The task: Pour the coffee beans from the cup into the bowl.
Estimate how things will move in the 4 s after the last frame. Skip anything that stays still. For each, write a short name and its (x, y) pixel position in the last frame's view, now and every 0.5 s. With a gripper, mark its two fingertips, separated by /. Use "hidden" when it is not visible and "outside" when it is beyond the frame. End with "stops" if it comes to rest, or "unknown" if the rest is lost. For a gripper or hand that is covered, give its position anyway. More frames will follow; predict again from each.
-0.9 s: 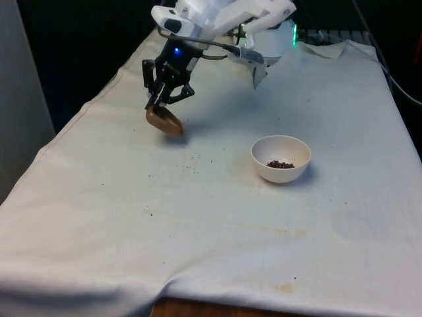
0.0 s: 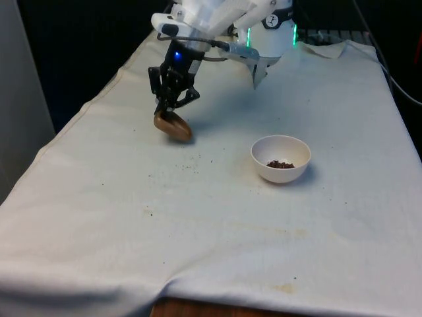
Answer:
small wooden cup: (173, 126) (177, 128) (181, 131) (185, 134) stops
black robot gripper: (162, 117)/(157, 114) (166, 120)/(164, 116) (170, 123)/(170, 119) (173, 126)/(176, 122) (173, 126)/(177, 123) (174, 123)/(179, 121) (174, 118)/(185, 120) (170, 110)/(192, 122) (166, 104)/(189, 118)

